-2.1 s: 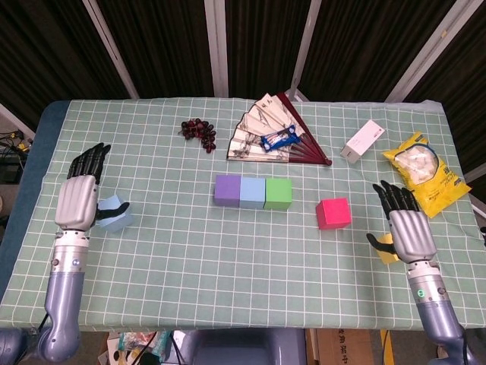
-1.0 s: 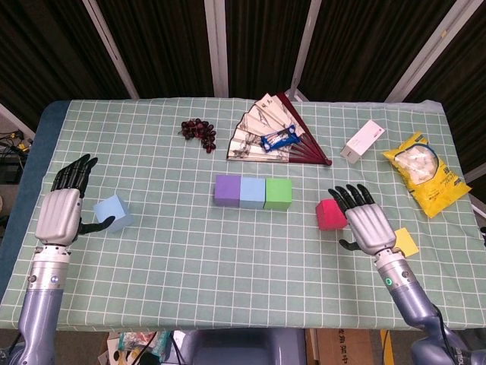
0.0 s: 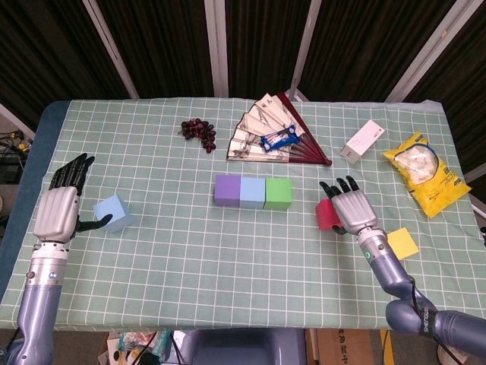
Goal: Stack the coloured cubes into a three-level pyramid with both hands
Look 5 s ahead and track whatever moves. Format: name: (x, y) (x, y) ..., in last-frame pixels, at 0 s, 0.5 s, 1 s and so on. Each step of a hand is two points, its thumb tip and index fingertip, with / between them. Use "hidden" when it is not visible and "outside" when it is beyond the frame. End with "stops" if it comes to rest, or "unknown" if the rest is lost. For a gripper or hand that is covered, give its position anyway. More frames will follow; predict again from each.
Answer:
red cube: (333, 214) (333, 212) (326, 201) (305, 192) (278, 186) (267, 183) (267, 182) (267, 184) stops
right robot hand: (333, 227)/(320, 182) (334, 224)/(323, 180) (329, 215)/(321, 168) (308, 206)/(305, 156) (278, 199)/(276, 150) (267, 196)/(264, 147) (267, 195)/(258, 146) (267, 196)/(257, 149) stops

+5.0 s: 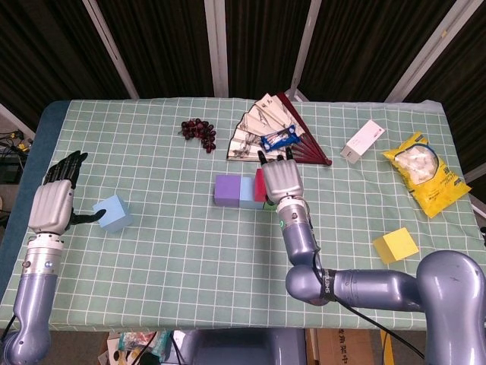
left robot hand: (106, 210)/(87, 154) (106, 211)/(87, 154) (106, 211)/(88, 154) (105, 211)/(87, 154) (106, 211)/(87, 154) (105, 211)/(87, 154) (109, 214)/(95, 158) (114, 218)/(111, 161) (108, 220)/(118, 167) (86, 223)/(110, 177) (89, 227)/(115, 185)
right robot hand: (267, 198)/(259, 151) (268, 197)/(261, 151) (268, 197)/(260, 151) (267, 198)/(260, 154) (268, 202)/(260, 156) (273, 208)/(264, 157) (323, 213)/(323, 157) (368, 226)/(377, 170) (395, 234)/(411, 178) stops

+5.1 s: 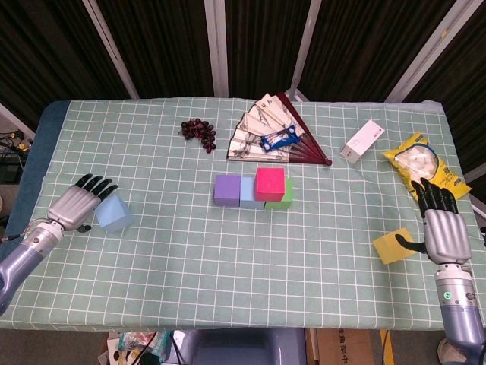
light blue cube: (113, 214) (119, 214) (123, 212) (124, 211) (124, 211) (125, 209) (153, 194) (189, 178) (213, 177) (224, 177) (230, 179)
left robot hand: (90, 227)/(117, 186) (115, 228)/(141, 188) (124, 228)/(146, 185) (118, 227)/(137, 182) (115, 224)/(134, 182) (118, 220)/(135, 178) (146, 206)/(162, 161) (185, 191)/(198, 143) (212, 189)/(223, 141) (223, 189)/(234, 142) (228, 191)/(240, 144)

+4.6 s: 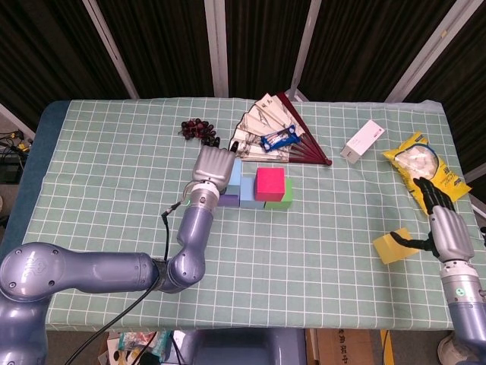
light blue cube: (226, 177) (231, 180) (235, 182) (238, 182) (238, 183) (241, 183) stops
left robot hand: (225, 189)/(236, 142) (229, 191)/(241, 145) (232, 193)/(245, 146) (234, 195)/(248, 148) (235, 195)/(249, 150) (237, 195)/(251, 150) stops

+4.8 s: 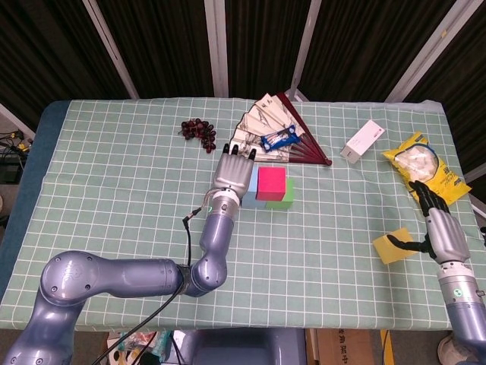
left robot hand: (239, 195)/(254, 149) (240, 196)/(255, 149) (240, 196)/(256, 149) (240, 196)/(256, 149) (241, 196)/(257, 149) (239, 198)/(255, 149) (238, 200)/(252, 148) (228, 204)/(237, 150) (184, 217)/(187, 160) (142, 233)/(137, 177) (122, 236)/(114, 181)
right robot hand: (387, 236)/(409, 182) (387, 236)/(409, 182) (387, 236)/(409, 182) (387, 236)/(409, 182) (387, 236)/(408, 182) (387, 236)/(408, 182) (387, 236)/(409, 182) (389, 236)/(409, 183) (393, 239)/(409, 184) (392, 248)/(399, 194) (391, 253)/(393, 201)

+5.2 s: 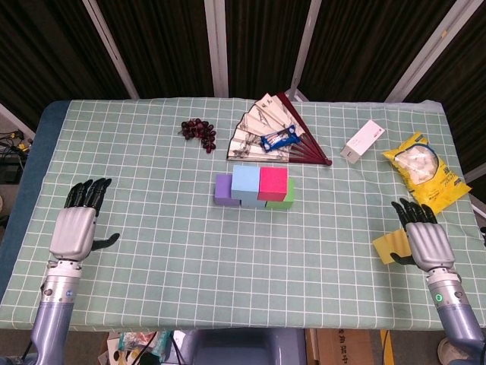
yellow cube: (396, 246) (396, 246) (395, 245) (394, 242) (391, 237) (388, 236) (377, 228) (344, 188) (292, 180) (268, 176) (264, 170)
left robot hand: (118, 234)/(111, 179) (114, 229)/(103, 174) (117, 229)/(104, 171) (120, 231)/(106, 172) (120, 231)/(106, 172) (122, 233)/(109, 174) (119, 232)/(106, 173) (117, 230)/(103, 172) (111, 227)/(96, 169) stops
right robot hand: (391, 254)/(392, 202) (380, 254)/(378, 204) (388, 263)/(386, 213) (393, 257)/(392, 207) (385, 249)/(384, 201) (387, 250)/(388, 201) (378, 243)/(381, 191) (347, 207)/(343, 145) (298, 197)/(279, 136) (269, 191)/(258, 133) (264, 184)/(261, 125)

